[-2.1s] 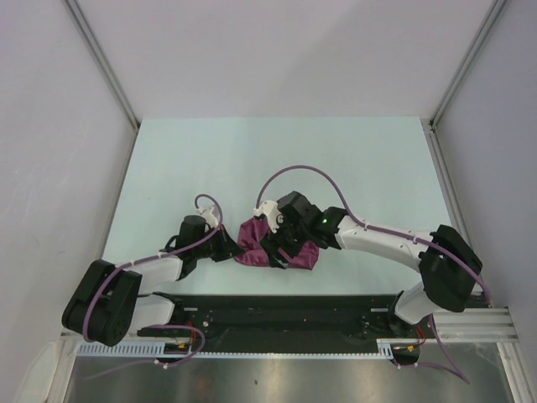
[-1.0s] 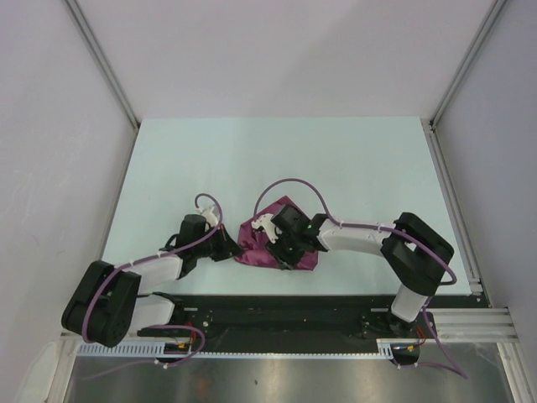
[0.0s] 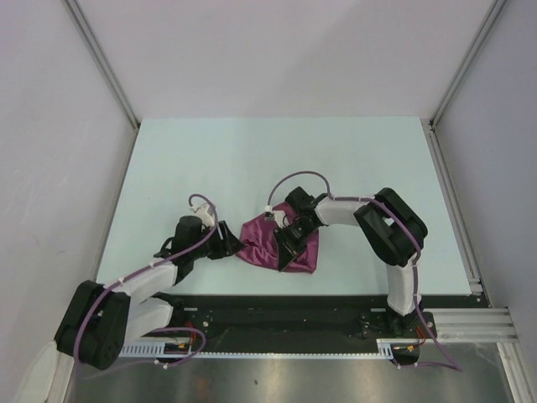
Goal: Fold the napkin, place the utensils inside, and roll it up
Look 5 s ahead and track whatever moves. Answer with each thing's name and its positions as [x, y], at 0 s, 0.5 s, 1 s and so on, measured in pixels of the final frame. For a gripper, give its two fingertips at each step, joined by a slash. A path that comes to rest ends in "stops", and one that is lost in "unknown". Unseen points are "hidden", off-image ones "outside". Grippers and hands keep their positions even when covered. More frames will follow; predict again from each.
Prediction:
robot's left gripper: [232, 247]/[244, 245] [241, 244]/[246, 243] [245, 243]/[245, 243] [246, 243]/[246, 243] stops
robot's right gripper: [280, 270]/[281, 270] [281, 271]/[282, 271] [283, 263]/[291, 259] [292, 270]/[305, 257] [297, 273]/[310, 262] [302, 276]/[308, 272] [303, 277]/[310, 273] [314, 273]/[325, 268] [277, 254]/[291, 241] [266, 266]/[278, 250] [268, 267]/[276, 255]

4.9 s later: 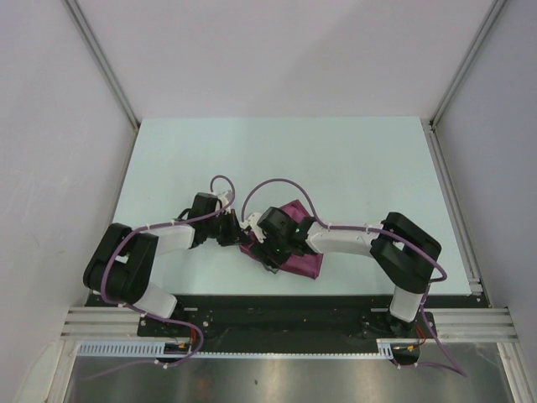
magenta satin napkin: [289, 241] [289, 242] [291, 255] [293, 255] [294, 255] [295, 253] [295, 253] [295, 253] stops
robot's left gripper: [250, 241]/[250, 241] [242, 240]/[249, 237] [229, 240]/[241, 237] [243, 241]/[253, 241] [253, 246]/[253, 246] [255, 245]/[255, 245] [257, 244]/[257, 244] [258, 243]/[258, 243] [258, 243]/[258, 243] [250, 240]/[259, 239] [242, 238]/[254, 238]
robot's right gripper: [267, 268]/[277, 254] [269, 264]/[271, 261] [269, 273]/[271, 272] [272, 270]/[273, 270] [272, 269]/[274, 269] [270, 255]/[278, 254] [266, 261]/[276, 247] [269, 270]/[278, 253] [272, 270]/[281, 253] [275, 264]/[277, 260] [277, 266]/[278, 264]

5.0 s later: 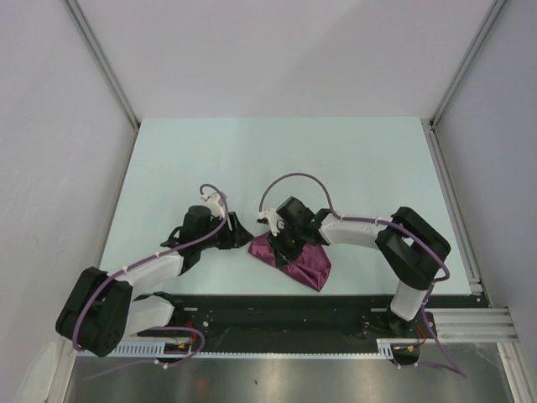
robot's left gripper: [241, 237]/[253, 236] [253, 241]/[263, 242] [262, 244]/[262, 244] [263, 243]/[263, 243] [265, 243]/[265, 243] [265, 242]/[266, 242] [245, 224]/[258, 223] [250, 231]/[263, 232] [263, 233]/[268, 233] [269, 232]/[269, 232] [270, 233]/[270, 233]
robot's right gripper: [277, 266]/[278, 264] [277, 265]/[278, 264] [276, 266]/[279, 264] [275, 262]/[286, 250] [280, 274]/[291, 258] [281, 270]/[290, 259] [283, 264]/[286, 262] [284, 262]/[286, 262] [285, 262]/[287, 262] [287, 250]/[294, 249] [274, 257]/[284, 243]

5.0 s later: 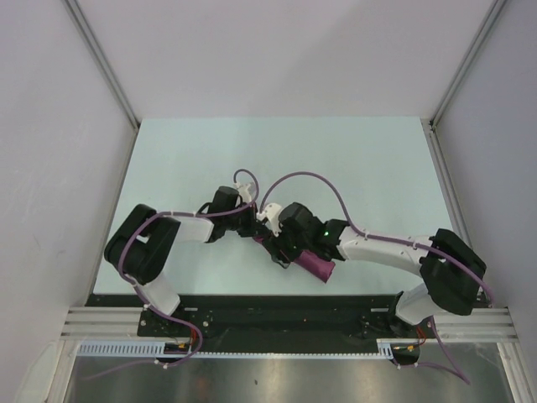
magenta satin napkin: [301, 253] [301, 253] [303, 252] [303, 251] [304, 250] [305, 248] [305, 247] [307, 243] [309, 240] [308, 243] [309, 246]
robot's left gripper: [270, 233]/[270, 233] [270, 233]/[271, 233] [261, 221]/[271, 221] [262, 223]/[273, 224] [275, 227]/[275, 227] [279, 224]/[279, 224] [280, 224]/[280, 224] [277, 221]/[284, 221] [267, 212]/[278, 212] [277, 213]/[286, 213] [284, 219]/[284, 219]
robot's right gripper: [274, 258]/[284, 244] [280, 262]/[289, 247] [285, 253]/[290, 248] [285, 250]/[288, 249] [285, 248]/[289, 248] [289, 236]/[301, 229] [287, 255]/[297, 240] [290, 247]/[300, 234] [295, 239]/[299, 236] [292, 241]/[295, 239] [292, 243]/[294, 243]

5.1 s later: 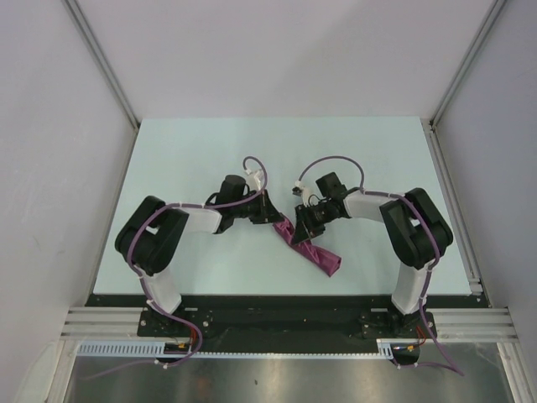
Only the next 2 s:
robot's left gripper: [284, 219]/[284, 219] [287, 216]/[287, 216] [288, 215]/[288, 215] [288, 211]/[294, 209] [263, 206]/[281, 203]
robot's right gripper: [292, 243]/[294, 243] [295, 236]/[302, 234] [282, 231]/[297, 217] [294, 233]/[312, 218] [304, 219]/[323, 209]

